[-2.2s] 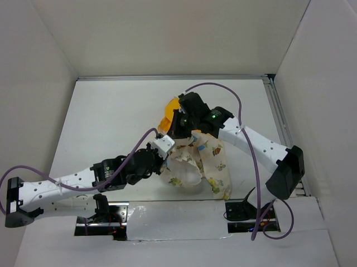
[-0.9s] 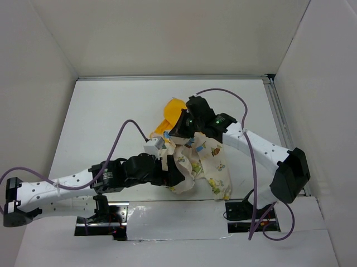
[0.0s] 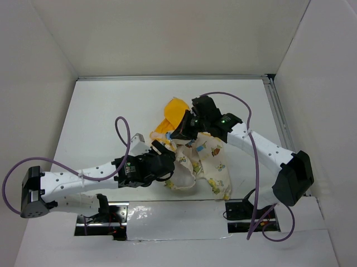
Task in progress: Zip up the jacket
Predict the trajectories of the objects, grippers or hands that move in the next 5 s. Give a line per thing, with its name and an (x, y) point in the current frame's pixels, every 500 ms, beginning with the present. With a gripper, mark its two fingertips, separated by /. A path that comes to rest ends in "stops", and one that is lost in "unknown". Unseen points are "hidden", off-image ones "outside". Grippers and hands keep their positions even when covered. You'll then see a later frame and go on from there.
robot's left gripper: (162, 163)/(173, 152) (148, 158)/(160, 150) (141, 162)/(159, 151) (153, 134)/(161, 118) (176, 139)/(192, 134) (172, 130)/(190, 140) (174, 138)/(187, 154) (175, 135)/(185, 150) (173, 141)/(179, 148) (179, 142)/(179, 142) (178, 156)/(178, 156)
robot's right gripper: (171, 136)/(171, 136) (167, 139)/(167, 139) (169, 137)/(169, 137) (183, 134)/(183, 134) (176, 129)/(176, 129) (178, 128)/(178, 128) (177, 127)/(177, 127) (176, 128)/(176, 128) (176, 128)/(176, 128) (175, 130)/(175, 130) (171, 111)/(171, 111)

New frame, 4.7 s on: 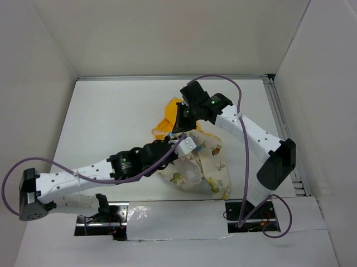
cream patterned jacket with yellow hood: (190, 150) (190, 152) (189, 153) (189, 154) (191, 150) (193, 147) (194, 147) (194, 147) (194, 146) stops
robot's left gripper: (176, 144)/(176, 144) (176, 160)/(176, 160) (163, 167)/(166, 170) (162, 181)/(168, 185) (155, 146)/(159, 146) (149, 129)/(161, 129) (160, 145)/(170, 140) (164, 140)/(172, 135) (165, 133)/(169, 130) (168, 126)/(168, 126) (170, 113)/(170, 113)
robot's right gripper: (174, 131)/(174, 131) (172, 111)/(172, 111) (181, 126)/(196, 129) (190, 136)/(191, 136) (216, 149)/(216, 149) (210, 134)/(215, 137) (206, 133)/(217, 139) (207, 129)/(218, 136) (208, 129)/(219, 136) (206, 131)/(217, 137) (201, 132)/(213, 135)

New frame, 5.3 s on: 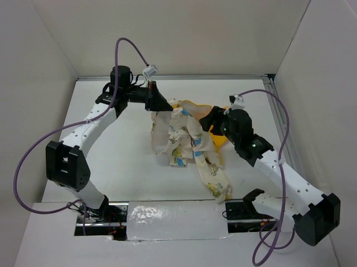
cream patterned jacket with yellow hood: (192, 141) (189, 143) (187, 145) stops
robot's left gripper: (173, 108)/(173, 108) (171, 113)/(171, 113) (171, 121)/(171, 121) (172, 121)/(172, 121) (172, 122)/(172, 122) (172, 122)/(172, 122) stops
robot's right gripper: (200, 120)/(212, 122) (182, 138)/(192, 138) (186, 124)/(196, 121) (175, 121)/(182, 120) (175, 120)/(178, 120) (178, 118)/(178, 118) (176, 118)/(181, 118) (176, 117)/(182, 117) (174, 118)/(179, 118) (176, 118)/(177, 118) (178, 116)/(178, 116)

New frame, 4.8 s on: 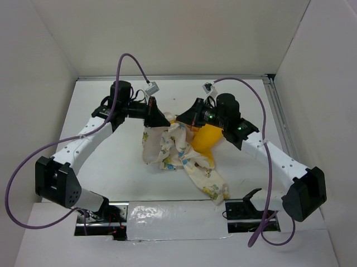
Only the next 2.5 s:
cream patterned jacket with yellow hood: (187, 146) (186, 143) (185, 135) (181, 133) (178, 133) (178, 133)
robot's left gripper: (170, 123)/(170, 123) (165, 125)/(165, 125) (155, 128)/(155, 128) (140, 121)/(140, 121) (126, 122)/(137, 115) (110, 118)/(124, 109)
robot's right gripper: (177, 118)/(177, 118) (185, 111)/(185, 111) (206, 93)/(206, 93) (212, 90)/(212, 90) (236, 88)/(242, 91) (245, 95)/(260, 105)

